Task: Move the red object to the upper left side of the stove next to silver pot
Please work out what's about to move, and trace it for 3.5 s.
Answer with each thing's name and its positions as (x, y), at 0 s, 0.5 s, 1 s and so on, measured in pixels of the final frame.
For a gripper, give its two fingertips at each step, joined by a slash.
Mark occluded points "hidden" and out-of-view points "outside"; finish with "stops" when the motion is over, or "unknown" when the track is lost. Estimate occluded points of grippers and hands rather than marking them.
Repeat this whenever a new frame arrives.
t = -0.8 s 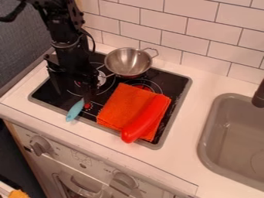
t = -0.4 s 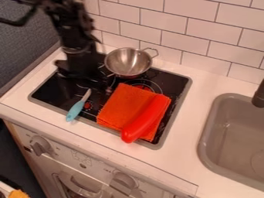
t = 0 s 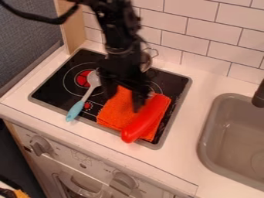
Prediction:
red toy sausage: (145, 118) (145, 118) (146, 119) (120, 94) (93, 74) (67, 59) (66, 60) (71, 64)
orange folded cloth: (133, 111) (134, 112) (134, 112) (135, 117) (135, 119) stops
black robot gripper: (110, 98)/(137, 111) (125, 111)/(150, 124) (137, 120)/(155, 131) (110, 93)/(130, 102) (84, 72)/(104, 79) (57, 59)/(76, 66) (55, 62)/(76, 68) (58, 67)/(81, 74)

